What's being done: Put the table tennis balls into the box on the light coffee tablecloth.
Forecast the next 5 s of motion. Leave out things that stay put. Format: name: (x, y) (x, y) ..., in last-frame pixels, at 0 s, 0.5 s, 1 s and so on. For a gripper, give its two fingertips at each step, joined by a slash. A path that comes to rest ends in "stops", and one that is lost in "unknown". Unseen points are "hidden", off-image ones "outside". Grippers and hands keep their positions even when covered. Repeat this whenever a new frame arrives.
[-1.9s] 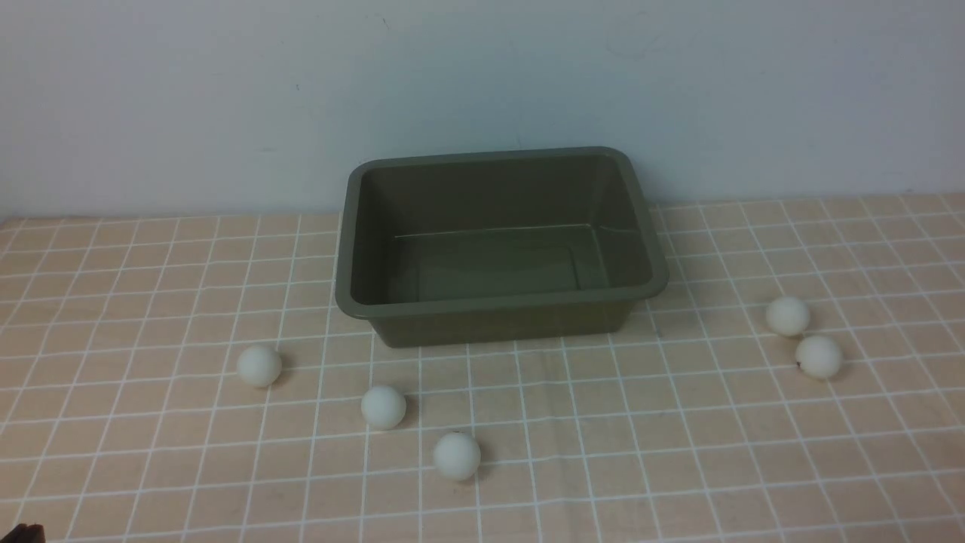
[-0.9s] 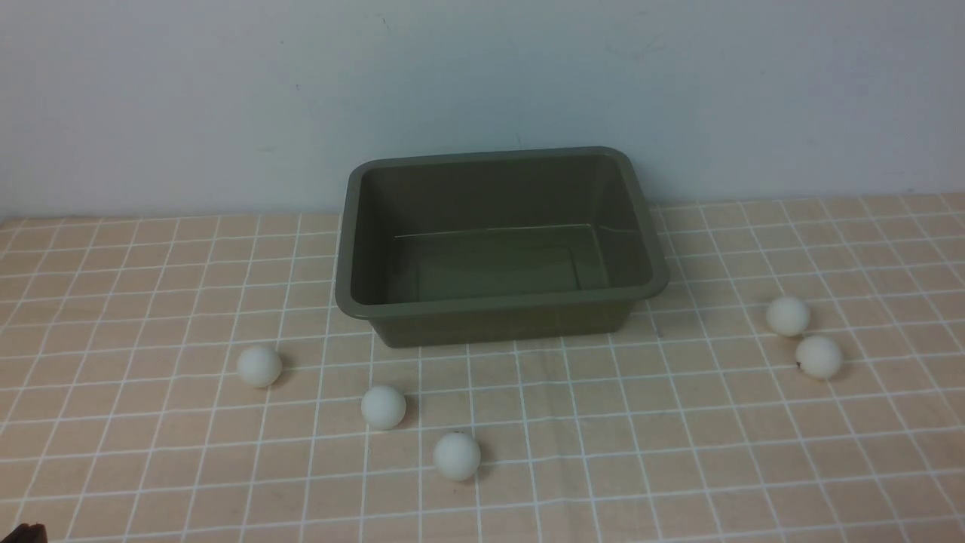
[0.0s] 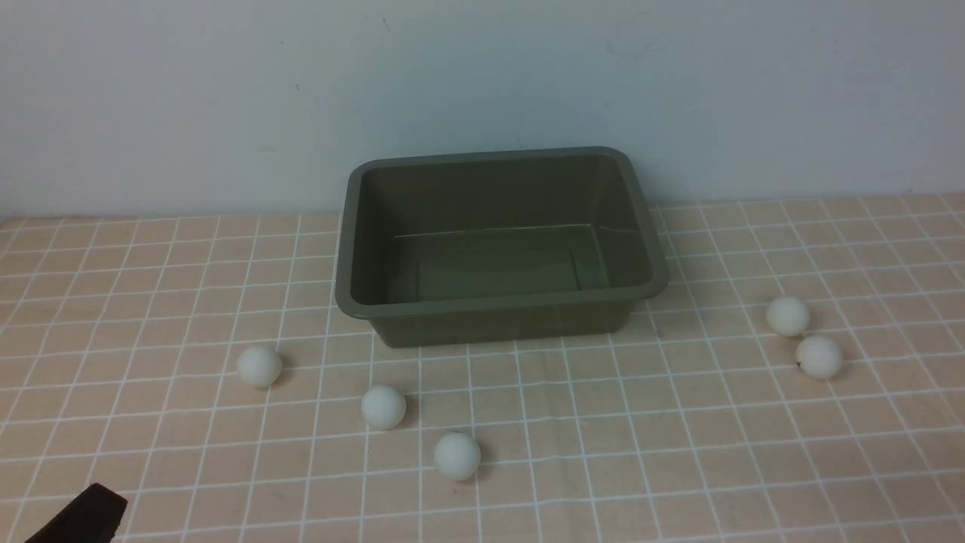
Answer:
white table tennis ball: (789, 315) (789, 315) (789, 315) (789, 315) (789, 315) (789, 315) (789, 315) (789, 315) (789, 315) (770, 253) (582, 187)
robot's left gripper: (104, 498)/(104, 498) (40, 470)/(40, 470) outside (192, 322)/(192, 322) (180, 420)/(180, 420) (151, 409)/(151, 409) (162, 425)/(162, 425) stops
robot's right gripper: outside outside outside outside (902, 420)/(902, 420) (848, 313)/(849, 313) (805, 240)/(834, 235) (767, 299)/(826, 291) (758, 320)/(810, 313) (749, 255)/(785, 253) (564, 183)/(596, 180)

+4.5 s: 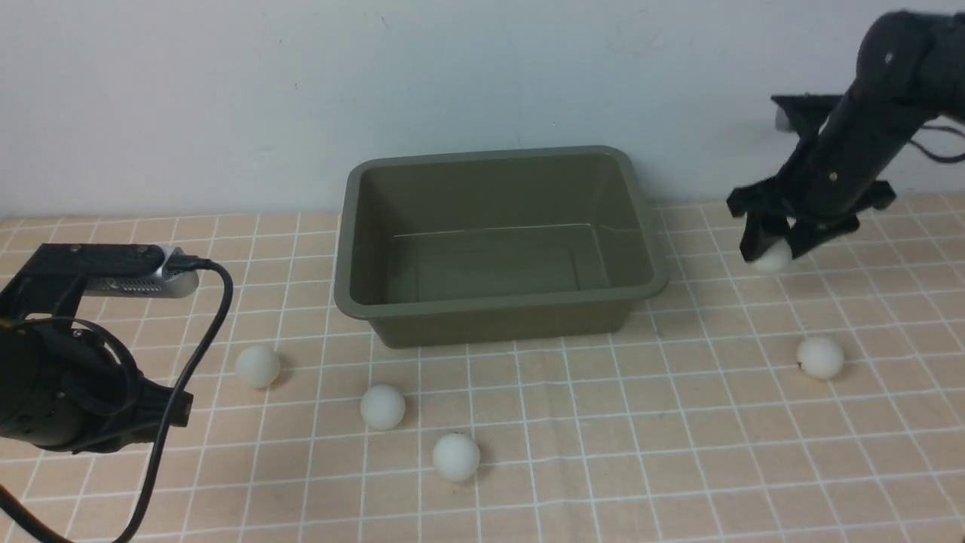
white table tennis ball: (770, 253) (582, 187) (537, 303) (517, 304) (512, 305) (516, 305) (525, 305) (529, 305) (531, 305) (512, 305) (494, 305)
white table tennis ball: (819, 357) (819, 357) (819, 357) (819, 357) (819, 357) (817, 358) (811, 359) (703, 163) (579, 234) (555, 279) (534, 306)
robot's left gripper: (162, 425)/(162, 425) (162, 425)/(162, 425) (162, 425)/(162, 425) (162, 425)/(162, 425) (162, 429)/(162, 429) (162, 429)/(162, 429) (162, 429)/(162, 429) (162, 429)/(162, 429) (162, 429)/(162, 429) (167, 402)/(168, 402) (206, 334)/(247, 341)
robot's right gripper: (749, 255)/(785, 253) (564, 183)/(596, 180) (540, 252)/(588, 234) (752, 129)/(820, 111) (783, 309)/(848, 305) (781, 352)/(843, 345) (788, 363)/(828, 360) (675, 161)/(709, 166) (559, 234)/(593, 232) (549, 221)/(592, 217) outside

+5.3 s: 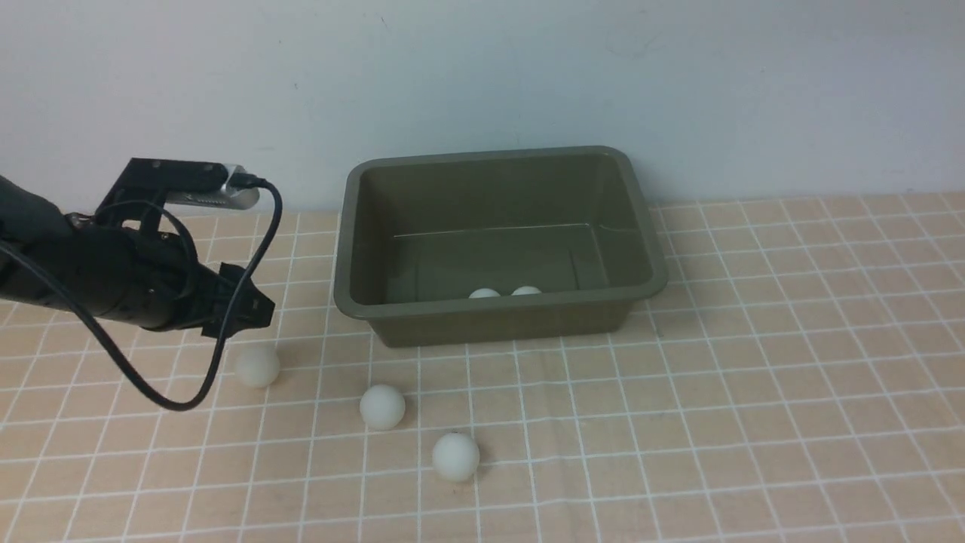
white table tennis ball: (484, 306) (469, 308) (454, 309) (443, 311) (448, 311) (453, 312) (455, 312) (453, 312) (451, 311) (449, 311) hidden
white table tennis ball: (259, 365) (259, 365) hidden hidden hidden hidden hidden hidden hidden (463, 235) (460, 235)
robot's left gripper: (220, 302)/(269, 309) (237, 348)/(281, 355) (247, 363)/(281, 367) (255, 235)/(288, 239) (416, 256)/(448, 268) (438, 255)/(473, 275) (368, 214)/(405, 235) (308, 314)/(346, 332) (366, 374)/(398, 396) (372, 366)/(412, 395) (379, 399)/(412, 423)

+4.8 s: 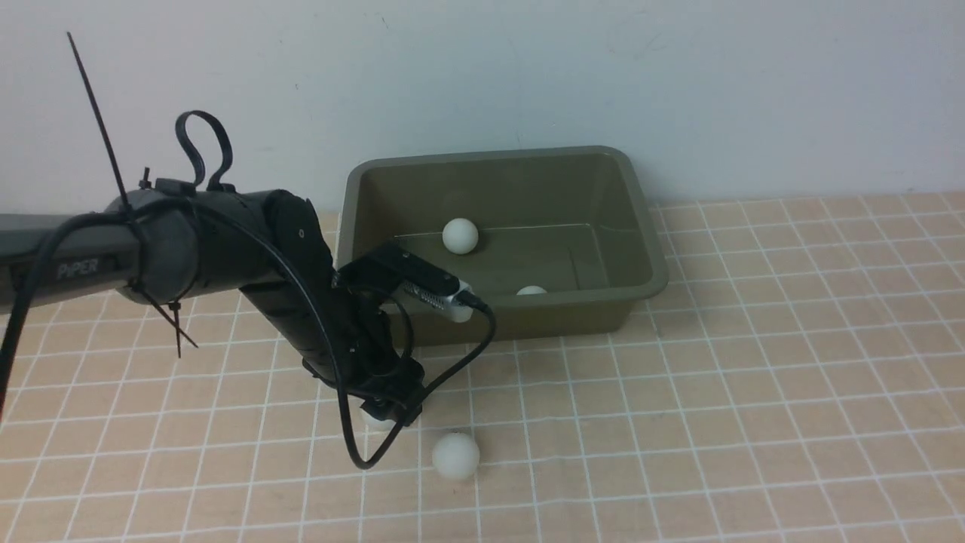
white table tennis ball: (383, 407) (371, 416) (413, 243) (415, 237) (417, 232) (414, 231) (412, 231) hidden hidden hidden hidden
white table tennis ball: (457, 456) (457, 456) (457, 456) (457, 456) (457, 456) (457, 456) (457, 456) (455, 457) (452, 459) (453, 449) (470, 391)
robot's left gripper: (375, 388)/(415, 416) (372, 419)/(399, 440) (412, 238)/(442, 259) (436, 246)/(467, 265) (428, 203)/(468, 228) (444, 244)/(487, 264) (418, 402)/(455, 432) (448, 401)/(487, 439) (443, 430)/(481, 467) (436, 454)/(462, 480) (498, 217)/(524, 246)

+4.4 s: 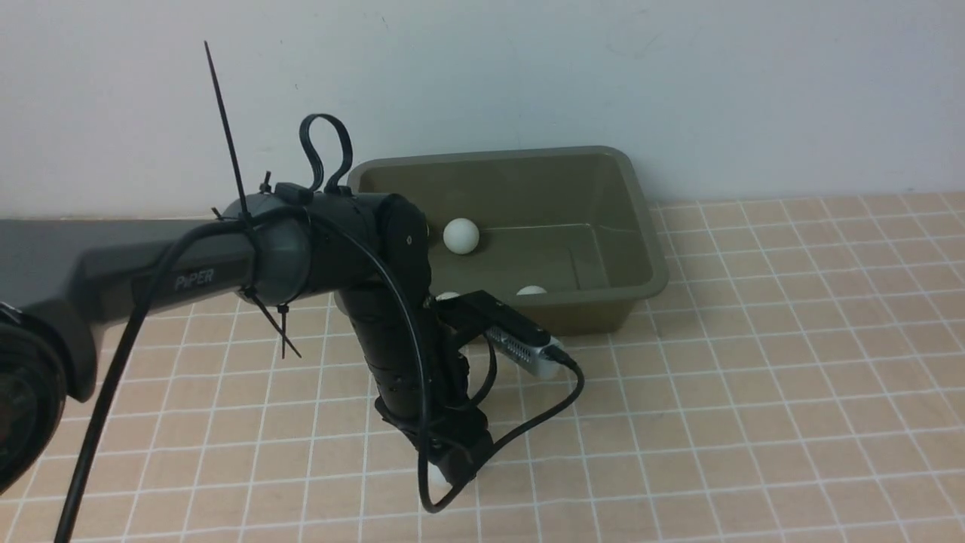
white table tennis ball: (449, 460) (466, 403) (484, 345) (501, 288) stops
robot's left gripper: (439, 453)/(465, 479) (492, 262)/(517, 290) (497, 215)/(527, 234) (486, 223)/(525, 246) (460, 146)/(460, 146) (414, 254)/(414, 254) (369, 335)/(369, 335) (349, 345)/(349, 345) (50, 383)/(50, 383) outside outside
robot's right gripper: outside outside outside outside outside (962, 353)/(962, 353) outside outside outside outside outside

